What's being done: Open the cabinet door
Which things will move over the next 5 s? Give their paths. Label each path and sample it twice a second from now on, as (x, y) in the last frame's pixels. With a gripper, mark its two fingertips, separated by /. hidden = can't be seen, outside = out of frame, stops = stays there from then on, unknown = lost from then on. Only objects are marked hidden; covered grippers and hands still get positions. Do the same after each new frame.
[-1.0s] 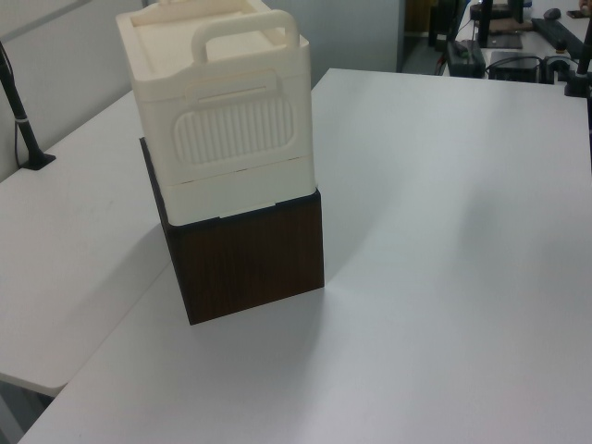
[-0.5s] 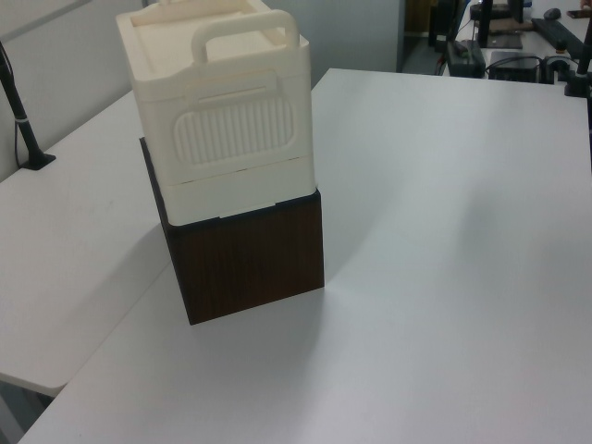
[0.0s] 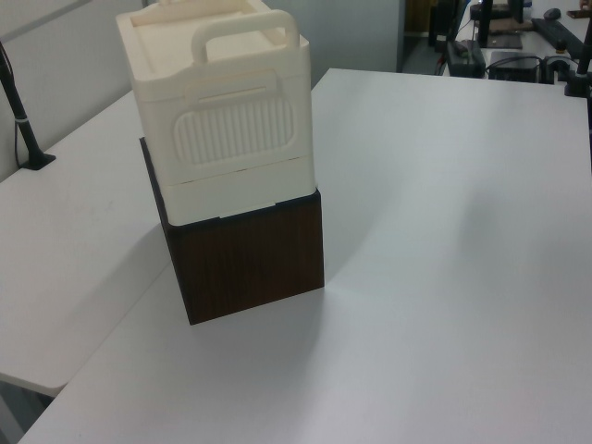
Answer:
gripper: (450, 35)/(441, 52) (450, 35)/(441, 52) (441, 42)/(436, 60) (416, 56)/(419, 75) (367, 59)/(372, 78) (340, 77)/(343, 86) (320, 85)/(323, 93) (312, 89)/(315, 98) (307, 93)/(309, 102) (304, 99)/(305, 102) (305, 98)/(306, 101)

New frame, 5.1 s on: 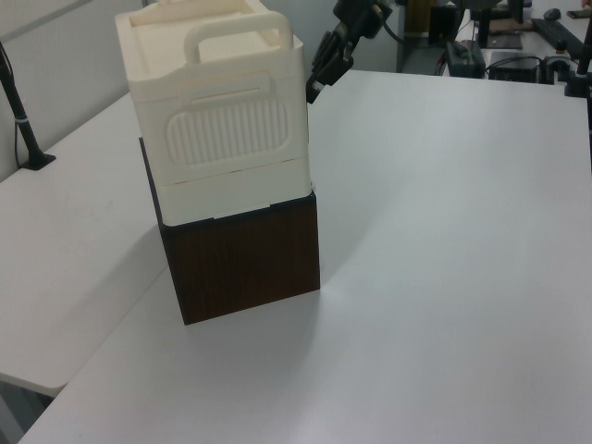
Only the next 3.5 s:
cream cabinet door: hidden (302, 85) (317, 78) (332, 63) (327, 53) (317, 47) stops
gripper: (306, 98)/(307, 101) (330, 92)/(331, 95) (364, 81)/(365, 84) (397, 40)/(393, 51) (433, 8)/(420, 19) (452, 16)/(442, 27) (439, 39)/(429, 52) (437, 50)/(429, 65)

